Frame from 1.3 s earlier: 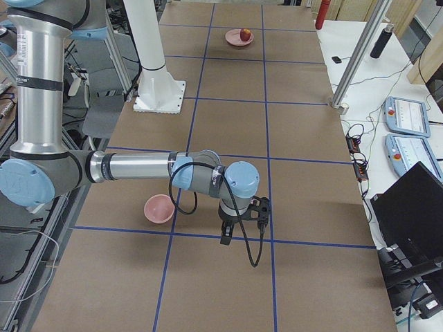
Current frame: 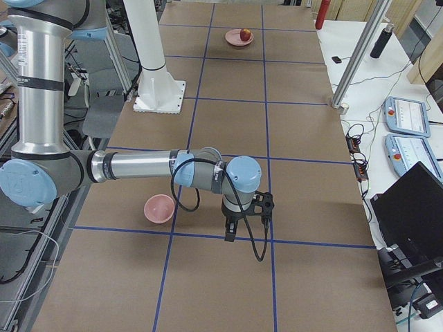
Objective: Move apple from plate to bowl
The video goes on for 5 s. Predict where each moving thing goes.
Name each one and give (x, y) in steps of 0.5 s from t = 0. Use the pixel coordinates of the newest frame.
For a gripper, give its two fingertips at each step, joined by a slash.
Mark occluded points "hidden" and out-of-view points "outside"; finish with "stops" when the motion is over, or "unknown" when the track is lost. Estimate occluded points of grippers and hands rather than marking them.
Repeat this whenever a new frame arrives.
pink bowl: (159, 209) (159, 209) (159, 209) (159, 209) (159, 209) (159, 209) (159, 209) (159, 209) (160, 205) (162, 201) (163, 197)
robot's right gripper: (234, 208)/(232, 234) (231, 206)/(230, 231) (197, 213)/(199, 238) (180, 202)/(183, 225) (167, 199)/(172, 221) (169, 200)/(174, 221) (168, 200)/(174, 221) (164, 203)/(171, 223) (162, 206)/(168, 226) (163, 212)/(166, 219) (167, 209)/(167, 210)

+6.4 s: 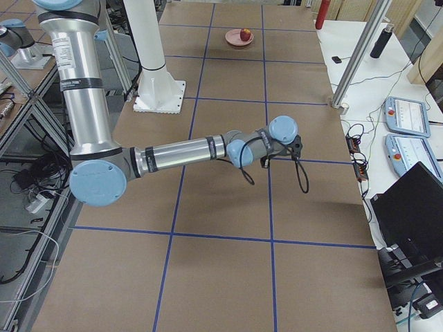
pink bowl: hidden (270, 94) (267, 94) (263, 95) (259, 95) stops
robot's left gripper: outside/(251, 5) (251, 1)/(251, 6) (253, 2)/(252, 6) (254, 1)/(253, 6) (254, 1)/(253, 6) (254, 2)/(253, 6) (255, 1)/(254, 6) (256, 10)/(255, 15) (251, 20)/(251, 26) (245, 28)/(246, 34) (243, 32)/(244, 38)
robot's right gripper: (265, 152)/(265, 153) (274, 113)/(274, 113) (270, 99)/(270, 100) (265, 100)/(265, 101) (261, 100)/(261, 101) (255, 100)/(255, 101) (258, 90)/(259, 102) (273, 97)/(273, 111) (276, 104)/(277, 118) stops

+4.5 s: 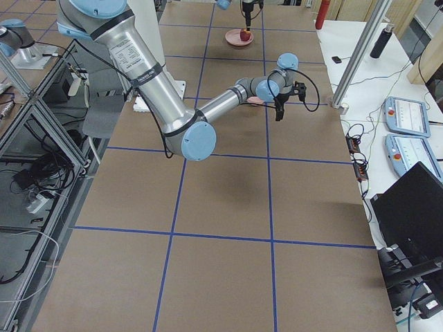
red apple: (245, 35) (245, 35) (245, 35) (246, 34) (247, 32) (252, 35) (257, 38) (260, 50) (260, 70) (257, 81) (255, 86)
robot's left gripper: (245, 28)/(246, 34) (243, 32)/(244, 38) (242, 34)/(242, 41) (241, 37)/(241, 42) (243, 32)/(243, 37) (246, 29)/(247, 34) (255, 36)/(257, 40) (254, 53)/(258, 57) (256, 71)/(261, 77) (253, 81)/(258, 87) (250, 85)/(255, 92)
robot's right gripper: (276, 105)/(277, 119) (276, 106)/(277, 120) (276, 107)/(277, 121) (276, 107)/(277, 121) (275, 106)/(277, 121) (276, 107)/(277, 121) (276, 108)/(277, 123) (277, 113)/(278, 127) stops

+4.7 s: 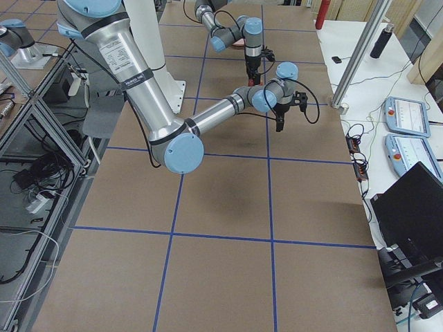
red apple: (254, 83) (255, 88) hidden hidden hidden hidden hidden hidden hidden (256, 94) (256, 94)
robot's left gripper: (251, 84)/(255, 90) (251, 87)/(256, 93) (252, 89)/(256, 95) (251, 90)/(256, 97) (251, 91)/(255, 98) (252, 89)/(257, 97) (253, 87)/(258, 94) (254, 60)/(256, 67) (258, 30)/(258, 38) (262, 3)/(259, 11) outside
robot's right gripper: (277, 115)/(278, 130) (277, 115)/(278, 130) (277, 116)/(278, 130) (277, 116)/(278, 131) (277, 116)/(278, 131) (278, 116)/(278, 131) (278, 117)/(279, 132) (278, 122)/(279, 137) (285, 138)/(286, 155) (281, 175)/(283, 195) (259, 208)/(260, 233)

